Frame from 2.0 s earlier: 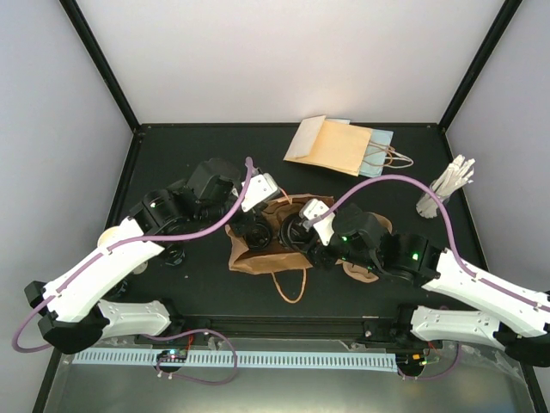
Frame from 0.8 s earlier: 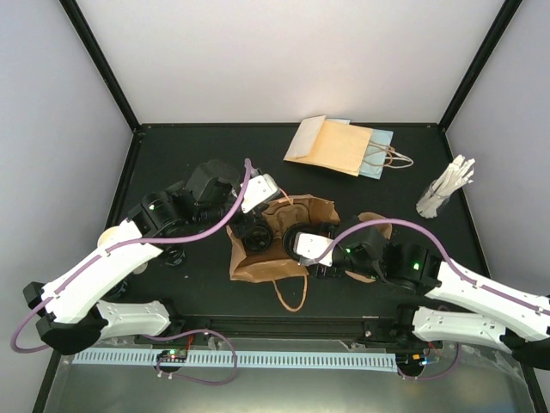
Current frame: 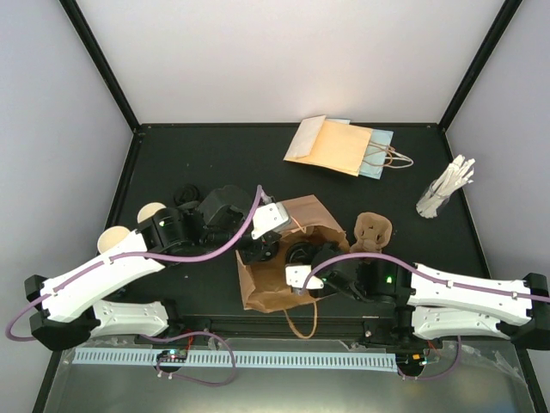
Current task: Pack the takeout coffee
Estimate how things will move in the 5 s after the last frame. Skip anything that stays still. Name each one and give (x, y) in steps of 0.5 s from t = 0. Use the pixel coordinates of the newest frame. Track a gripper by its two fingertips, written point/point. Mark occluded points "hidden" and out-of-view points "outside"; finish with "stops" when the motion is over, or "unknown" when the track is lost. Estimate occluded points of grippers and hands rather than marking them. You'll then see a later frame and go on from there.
brown paper bag: (290, 256) (292, 262) (294, 268) (295, 270) (296, 272) (297, 272) stops
black lidded coffee cup: (265, 250) (266, 255) (267, 261) (268, 264) (268, 267) (269, 268) (270, 268) stops
left gripper: (260, 251)/(262, 255) (262, 252)/(264, 255) (267, 250)/(268, 253) (274, 248)/(275, 252) (281, 246)/(282, 250) (283, 245)/(284, 249) (284, 244)/(285, 247) (284, 244)/(285, 247) (283, 245)/(284, 248) (283, 246)/(284, 250) (283, 251)/(283, 255)
right gripper: (299, 261)/(306, 253) (297, 256)/(304, 250) (293, 257)/(301, 250) (288, 260)/(296, 253) (284, 263)/(292, 256) (286, 263)/(295, 256) (292, 261)/(302, 254) (299, 259)/(308, 253) stops

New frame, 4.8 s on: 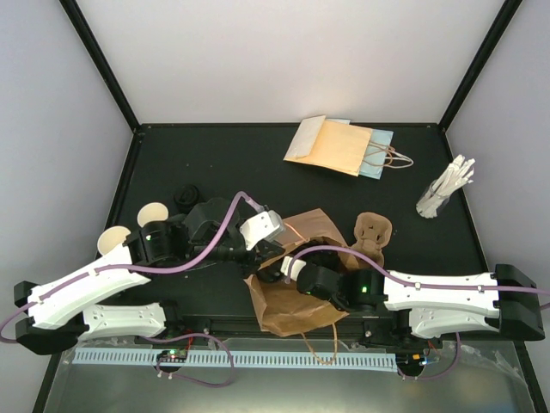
left gripper: (283, 248)/(284, 251) (283, 256)/(283, 260) (264, 212)/(264, 218) (245, 167)/(245, 176) (270, 174)/(269, 180) (282, 183)/(279, 188) (290, 191)/(286, 197) (293, 196)/(290, 201) (295, 197)/(291, 203) (297, 200)/(293, 205) (297, 204)/(294, 209)

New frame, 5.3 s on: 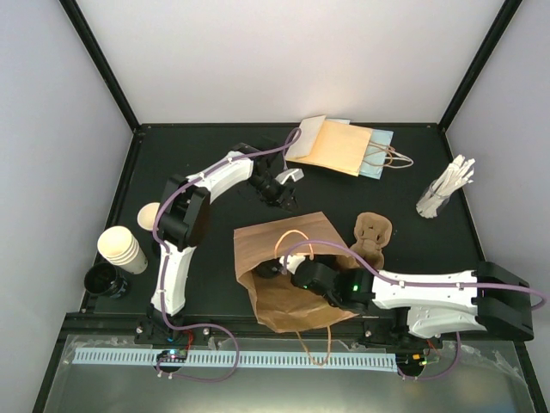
black lidded coffee cup: hidden (301, 250) (300, 248) (300, 252) (298, 253) (298, 256) (298, 262) (299, 267) hidden hidden hidden
left gripper: (298, 206)/(295, 211) (294, 211)/(290, 215) (291, 214)/(287, 218) (290, 217)/(285, 220) (287, 216)/(283, 219) (283, 212)/(279, 216) (280, 209)/(276, 213) (273, 209)/(271, 214) (258, 246)/(256, 250) (272, 270)/(270, 276) (250, 266)/(249, 271)

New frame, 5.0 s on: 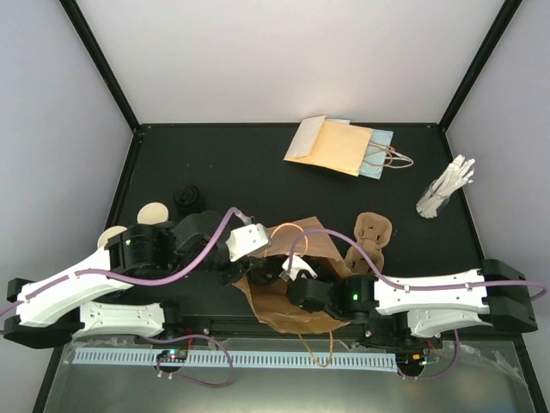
brown paper bag: (295, 276) (297, 273) (296, 270) (292, 267) (291, 264) (288, 264) (290, 266) (292, 266) (295, 260) (298, 256) (293, 266)
black lidded coffee cup: hidden hidden (294, 261) (292, 261) hidden (285, 250) (290, 252) (294, 249) (293, 246) (291, 247) (294, 254)
black lidded coffee cup: (264, 270) (264, 270) (263, 270) (260, 267) (260, 263) (258, 257) (261, 259) (263, 258) (264, 257) (265, 258) (262, 264)
right gripper: (297, 262)/(306, 259) (291, 265)/(298, 260) (284, 266)/(292, 260) (280, 265)/(288, 258) (279, 263)/(286, 256) (278, 256)/(286, 250) (277, 255)/(285, 249) (278, 251)/(286, 245) (281, 248)/(289, 242) (284, 248)/(293, 242) (290, 253)/(300, 248)

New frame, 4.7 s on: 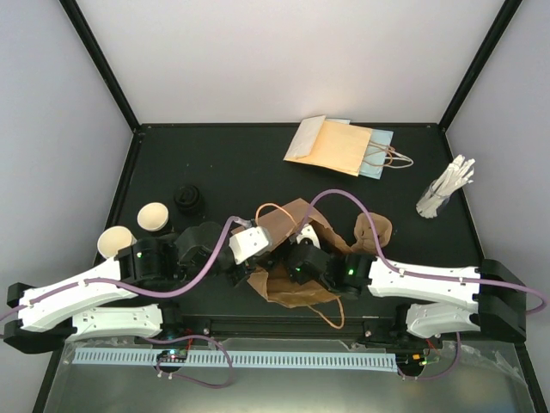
brown paper bag: (298, 256) (288, 275) (284, 271) (280, 268) (274, 263) (272, 264) (272, 262) (274, 261) (269, 258) (264, 254) (273, 257)
black lidded coffee cup: (291, 248) (296, 259) (293, 262) (291, 262) hidden hidden hidden hidden hidden hidden hidden
left gripper: (256, 268)/(254, 272) (248, 272)/(247, 276) (242, 274)/(241, 278) (236, 277)/(234, 282) (229, 282)/(227, 287) (233, 280)/(231, 284) (236, 280)/(234, 285) stops
right gripper: (285, 249)/(294, 243) (295, 256)/(305, 253) (294, 262)/(304, 259) (295, 264)/(305, 260) (290, 258)/(300, 254) (288, 250)/(298, 248) (285, 250)/(295, 246) (284, 249)/(293, 244) (278, 247)/(288, 241) (273, 245)/(281, 240) (279, 252)/(286, 245)

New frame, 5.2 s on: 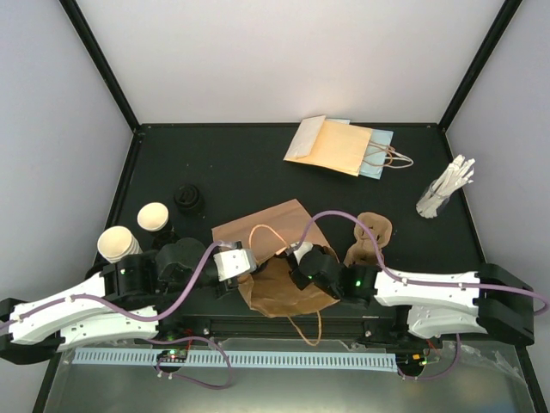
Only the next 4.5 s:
brown paper bag: (276, 257) (282, 256) (282, 246) (282, 247) (282, 237) (276, 216) (266, 187) (263, 173) stops
black lidded coffee cup: hidden (287, 253) (282, 251) (282, 249) (286, 235) (305, 211) (280, 258) (269, 278) stops
black lidded coffee cup: (257, 264) (261, 264) hidden hidden (257, 231) (254, 223) (249, 201) (248, 189) stops
cardboard cup carrier: hidden hidden hidden hidden (274, 221) (270, 213) (264, 192) (263, 181) stops
left gripper: (240, 280)/(238, 284) (247, 275)/(245, 279) (250, 269)/(248, 274) (247, 267)/(245, 272) (245, 251)/(243, 255) (239, 209)/(237, 213) (232, 174)/(231, 179) (230, 160)/(229, 163) stops
right gripper: (280, 256)/(286, 250) (289, 261)/(294, 253) (291, 262)/(296, 255) (294, 262)/(299, 254) (300, 254)/(305, 246) (320, 236)/(326, 229) (295, 270)/(298, 265) (283, 285)/(284, 281) (280, 286)/(281, 281) (279, 280)/(279, 275)

